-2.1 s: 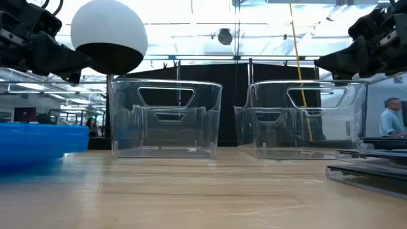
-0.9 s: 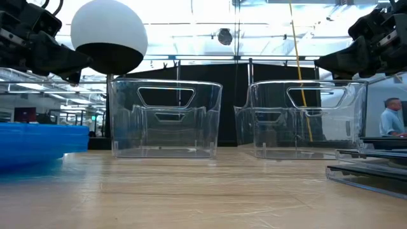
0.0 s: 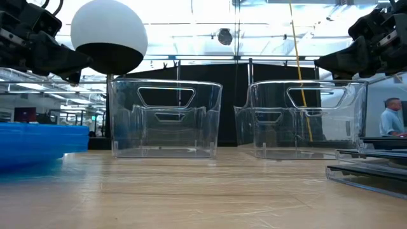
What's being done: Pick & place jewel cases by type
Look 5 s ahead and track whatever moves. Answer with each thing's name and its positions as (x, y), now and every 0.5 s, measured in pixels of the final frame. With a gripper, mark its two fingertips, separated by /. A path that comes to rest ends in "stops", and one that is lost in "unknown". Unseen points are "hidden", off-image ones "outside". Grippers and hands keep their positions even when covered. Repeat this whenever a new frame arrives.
left gripper: (92, 60)/(76, 83) (92, 60)/(76, 83) (92, 60)/(76, 83) (92, 58)/(76, 84) (92, 54)/(75, 86) (95, 57)/(73, 87) (100, 64)/(70, 89) (102, 65)/(70, 88) (101, 58)/(73, 84) (98, 46)/(77, 76) outside
right gripper: (315, 62)/(338, 85) (315, 62)/(338, 85) (315, 62)/(338, 85) (315, 62)/(338, 85) (315, 62)/(338, 85) (315, 58)/(337, 82) (314, 47)/(336, 76) (310, 45)/(334, 68) (306, 46)/(333, 60) outside outside

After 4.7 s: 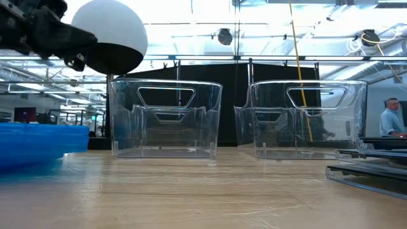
left gripper: (97, 39)/(80, 70) outside outside outside (406, 57)/(396, 57) (406, 62)/(394, 67) (406, 73)/(403, 71) (406, 103)/(406, 95) (406, 128)/(406, 119) (406, 136)/(401, 133) (406, 139)/(391, 145)

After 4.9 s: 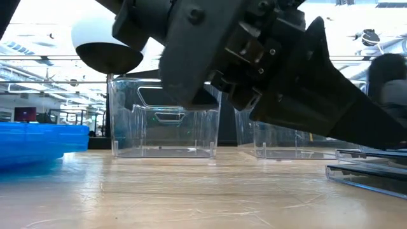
clear jewel case with black tray: (380, 159) (382, 159) (383, 159) (384, 158) (384, 158) (384, 158) (385, 158) (389, 158) (392, 158) hidden (394, 156)
left gripper: (406, 141)/(391, 147) (406, 132)/(392, 138) (406, 123)/(394, 130) (406, 119)/(399, 120) (406, 123)/(402, 120) (406, 128)/(399, 129) (406, 137)/(406, 131) (406, 146)/(406, 139) (406, 154)/(406, 148) (406, 148)/(406, 140) (406, 98)/(399, 98)

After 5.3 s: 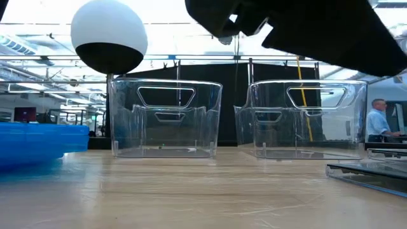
clear jewel case with black tray: (394, 156) (394, 156) (394, 156) (394, 156) (394, 143) (394, 139) (394, 144) (394, 147) (394, 153) (394, 157) (394, 157)
left gripper: (406, 66)/(389, 76) (406, 66)/(388, 77) (398, 69)/(382, 81) (389, 78)/(374, 88) (387, 79)/(372, 90) (386, 80)/(371, 91) outside outside outside outside outside

